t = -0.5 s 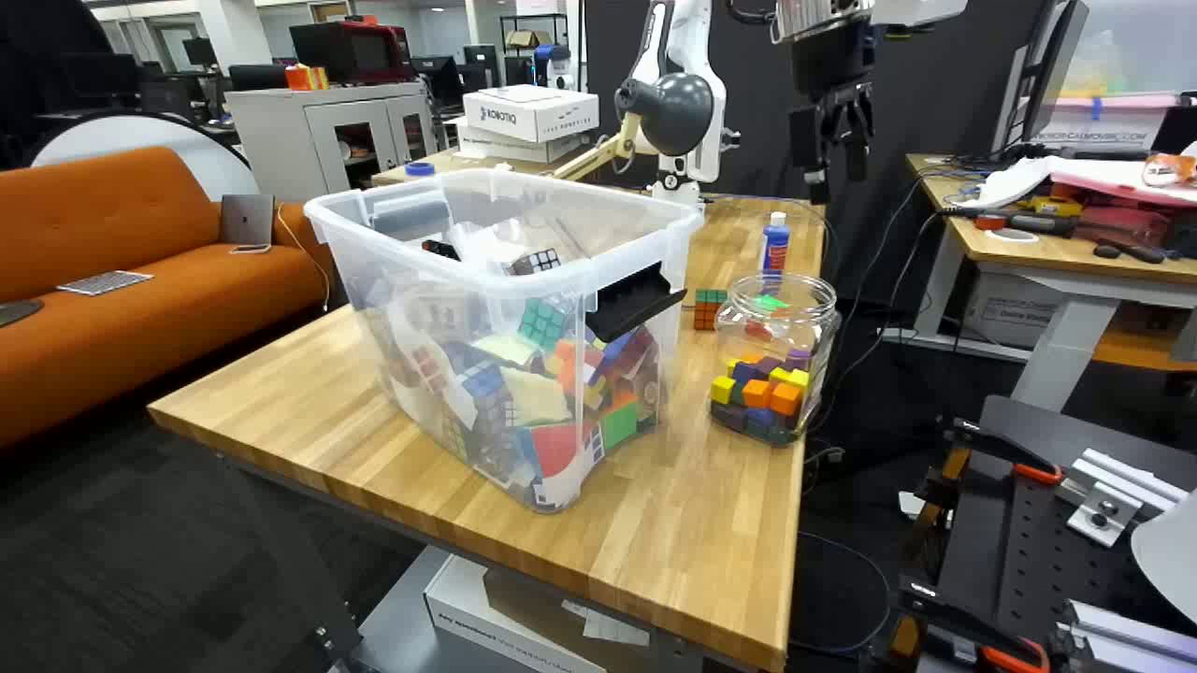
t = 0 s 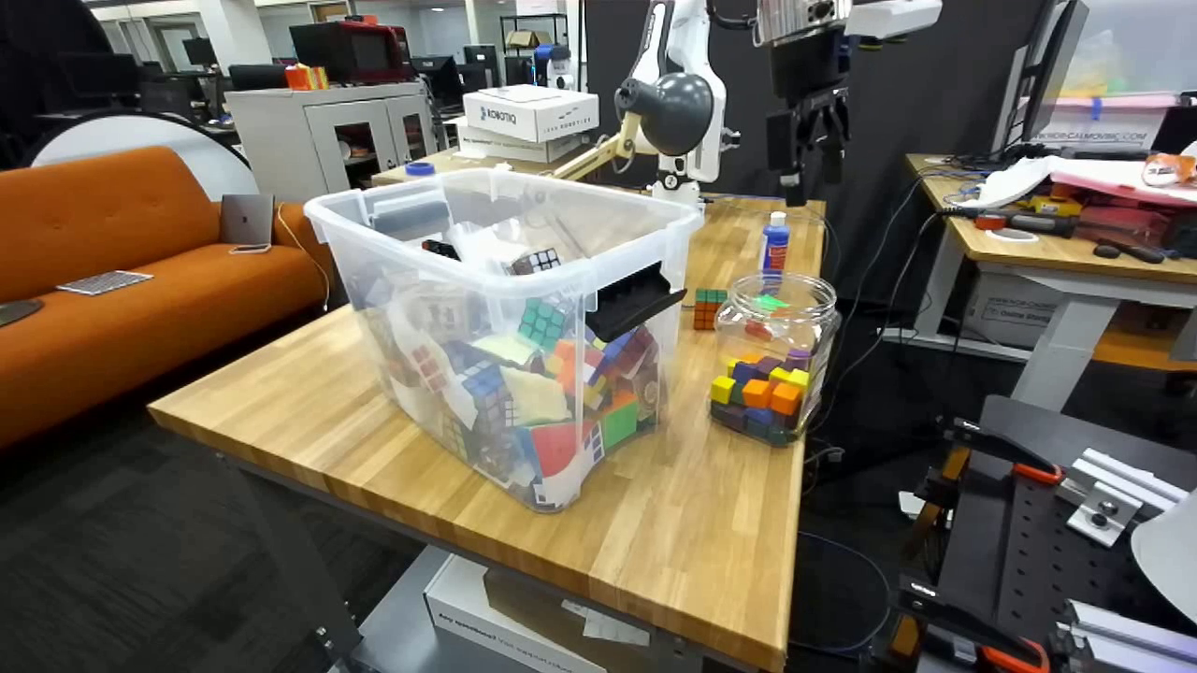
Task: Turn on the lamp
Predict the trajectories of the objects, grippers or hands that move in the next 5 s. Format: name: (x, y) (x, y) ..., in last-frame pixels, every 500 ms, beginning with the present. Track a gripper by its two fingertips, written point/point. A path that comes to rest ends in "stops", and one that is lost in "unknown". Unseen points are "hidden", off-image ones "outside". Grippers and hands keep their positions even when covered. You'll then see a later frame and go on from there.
gripper: (830, 184)/(798, 205) (803, 194)/(770, 215) (800, 197)/(767, 216) (758, 200)/(720, 212) (744, 212)/(705, 223) (741, 210)/(703, 222) (721, 209)/(681, 216) (710, 231)/(670, 237) (710, 235)/(669, 240) (713, 235)/(671, 240) (717, 249)/(675, 253)

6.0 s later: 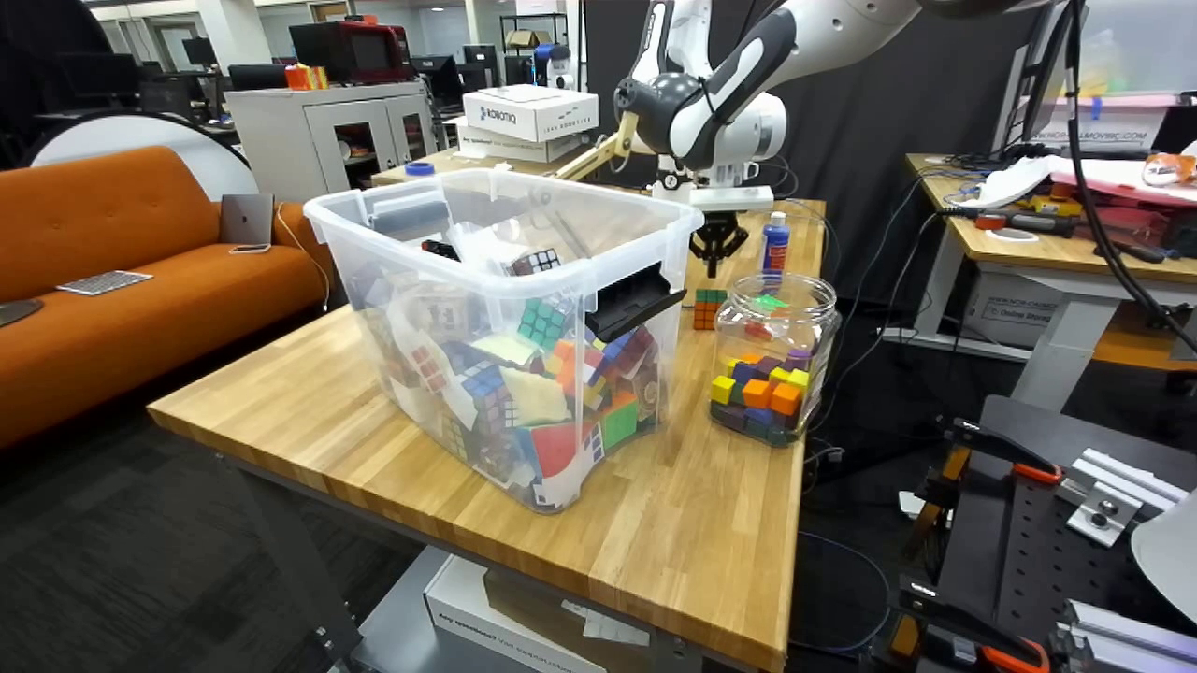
gripper: (712, 275)/(712, 275) (710, 280)/(710, 280) (713, 286)/(713, 286) (713, 288)/(713, 288) (715, 291)/(714, 291) (717, 294)/(716, 294) (714, 298)/(714, 298) (707, 298)/(706, 298) (697, 275)/(697, 275) (674, 241)/(673, 241) (668, 234)/(667, 234)

